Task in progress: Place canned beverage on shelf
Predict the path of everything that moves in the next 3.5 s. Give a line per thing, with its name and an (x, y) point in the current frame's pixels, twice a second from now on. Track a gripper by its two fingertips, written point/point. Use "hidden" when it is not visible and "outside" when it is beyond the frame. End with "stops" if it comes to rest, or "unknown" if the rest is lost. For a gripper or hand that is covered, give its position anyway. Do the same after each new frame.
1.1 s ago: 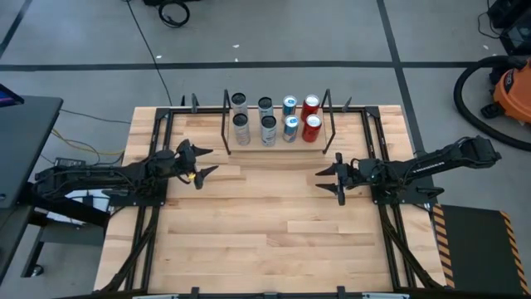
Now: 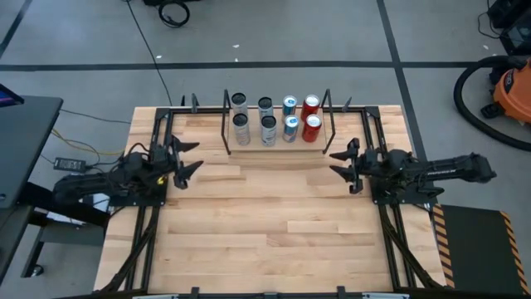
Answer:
robot's left gripper: (200, 143)/(203, 160) (202, 155)/(202, 173) (202, 155)/(202, 173) (202, 155)/(202, 173) (202, 151)/(203, 169) stops
robot's right gripper: (329, 165)/(329, 154) (337, 155)/(337, 145) (349, 151)/(349, 140) stops

